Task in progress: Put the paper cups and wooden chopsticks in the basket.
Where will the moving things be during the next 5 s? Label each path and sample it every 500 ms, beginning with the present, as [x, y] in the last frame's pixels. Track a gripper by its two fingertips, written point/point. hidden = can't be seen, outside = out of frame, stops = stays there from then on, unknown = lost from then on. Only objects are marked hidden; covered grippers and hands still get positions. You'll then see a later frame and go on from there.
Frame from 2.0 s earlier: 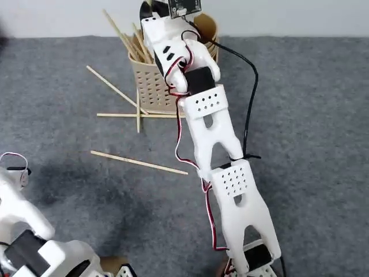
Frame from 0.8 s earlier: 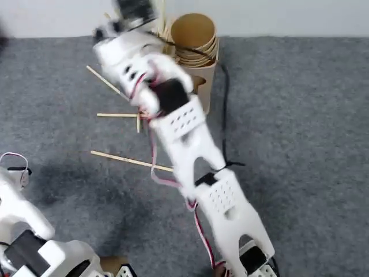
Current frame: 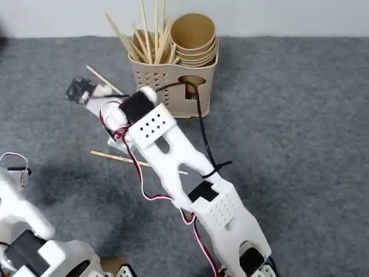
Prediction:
wooden chopstick: [140, 163] [140, 163] [140, 163] [139, 164] [138, 163] [109, 129] [52, 84] hidden hidden hidden [153, 17]
left gripper: [22, 195]/[17, 197] [22, 195]/[17, 197] [22, 195]/[17, 197] [22, 195]/[17, 197] [22, 195]/[17, 197] [22, 195]/[17, 197] [25, 199]/[20, 201] [28, 202]/[23, 204] stops
right gripper: [113, 140]/[122, 128] [119, 166]/[127, 150] [122, 171]/[129, 156] [127, 165]/[131, 158] [128, 162]/[130, 159] [103, 128]/[105, 125] [60, 70]/[64, 66] [112, 4]/[117, 1] [168, 0]/[174, 0] [158, 0]/[164, 0] [145, 3]/[152, 2]

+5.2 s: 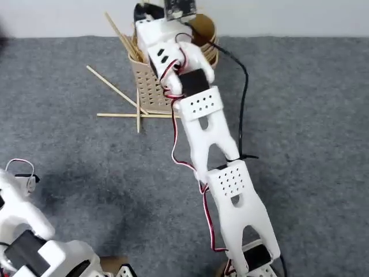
wooden chopstick: [147, 36] [140, 36] [139, 36] [139, 36] hidden hidden hidden [148, 36] stops
wooden chopstick: [153, 17] [152, 28] [154, 31] [155, 34] stops
left gripper: [28, 202]/[23, 204] [28, 202]/[23, 204] [28, 202]/[23, 204] [27, 200]/[23, 202] [26, 194]/[22, 197] stops
right gripper: [140, 5]/[146, 3] [131, 19]/[142, 18] [134, 29]/[148, 24] [126, 33]/[143, 25] [101, 27]/[121, 20] [92, 39]/[111, 31] [104, 76]/[122, 68] [117, 113]/[132, 104] [125, 127]/[139, 118] [131, 124]/[144, 115] [132, 124]/[146, 115]

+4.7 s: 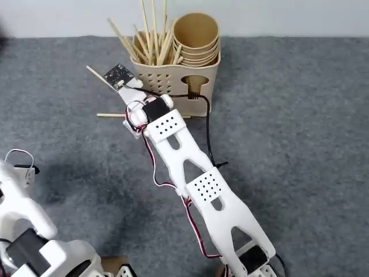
wooden chopstick: [138, 91] [138, 91] [137, 91] [121, 101] [88, 86] [57, 61] [58, 54] [76, 54] [94, 55] [90, 68] [67, 60]
left gripper: [27, 193]/[23, 196] [27, 193]/[23, 196] [27, 193]/[23, 196] [27, 193]/[23, 196] [27, 193]/[23, 196] [27, 193]/[23, 196] [22, 167]/[20, 176] [14, 124]/[15, 143] [6, 81]/[10, 110] [22, 63]/[29, 104] [45, 62]/[52, 104]
right gripper: [133, 123]/[146, 114] [132, 125]/[145, 116] [132, 127]/[143, 118] [129, 123]/[136, 118] [107, 104]/[111, 101] [67, 73]/[71, 69] [66, 62]/[70, 57] [93, 65]/[96, 60] [120, 68]/[123, 63] [114, 78]/[115, 73] [104, 73]/[106, 68]

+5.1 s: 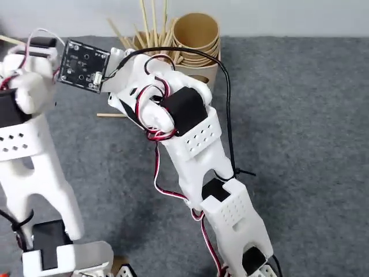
wooden chopstick: [62, 57] [69, 62] [84, 61] [93, 60] [93, 60] [93, 59] [93, 59] [96, 61] [85, 70] [79, 109] [73, 157]
left gripper: [49, 62]/[56, 104] [52, 80]/[58, 104] [49, 79]/[55, 99] [59, 59]/[63, 96] [70, 70]/[72, 100] [51, 73]/[56, 93] [42, 63]/[48, 88] [58, 53]/[62, 94] [66, 46]/[68, 90] [69, 58]/[70, 88] [65, 74]/[67, 90]
right gripper: [103, 71]/[104, 66] [106, 74]/[109, 66] [109, 72]/[112, 62] [105, 68]/[108, 61] [102, 66]/[104, 62] [101, 66]/[103, 61] [101, 65]/[103, 60] [98, 65]/[101, 60] [91, 76]/[93, 71] [88, 79]/[95, 64] [97, 76]/[107, 54]

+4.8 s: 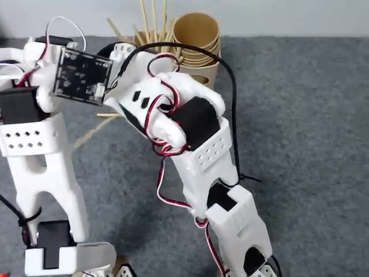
wooden chopstick: [78, 144] [66, 178] [66, 178] [66, 178] [66, 178] [66, 178] [66, 178] [65, 174] [45, 115] [29, 38] [65, 15]
left gripper: [69, 72]/[70, 88] [58, 78]/[61, 95] [87, 142]/[56, 151] [84, 167]/[55, 180] [77, 176]/[51, 178] [67, 186]/[48, 177] [65, 191]/[51, 182] [62, 184]/[54, 179] [46, 129]/[41, 128] [33, 48]/[28, 48] [69, 15]/[63, 15]
right gripper: [88, 78]/[99, 53] [111, 74]/[120, 55] [100, 63]/[107, 51] [138, 40]/[145, 30] [147, 36]/[154, 27] [146, 36]/[153, 27] [146, 36]/[153, 27] [146, 36]/[153, 27] [146, 36]/[153, 27] [172, 30]/[180, 21] [198, 24]/[206, 16]

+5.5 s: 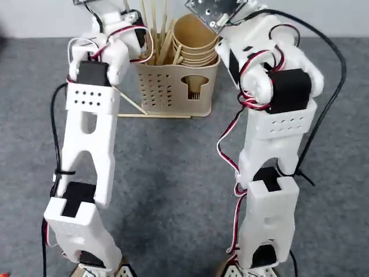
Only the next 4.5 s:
wooden chopstick: [130, 20] [140, 32] stops
left gripper: [134, 13]/[127, 13] [157, 17]/[136, 20] [155, 17]/[136, 20] [143, 12]/[124, 16] [115, 0]/[92, 3] [43, 14]/[24, 26] [84, 87]/[70, 104] [103, 87]/[90, 102] [115, 86]/[102, 100] [115, 85]/[104, 99]

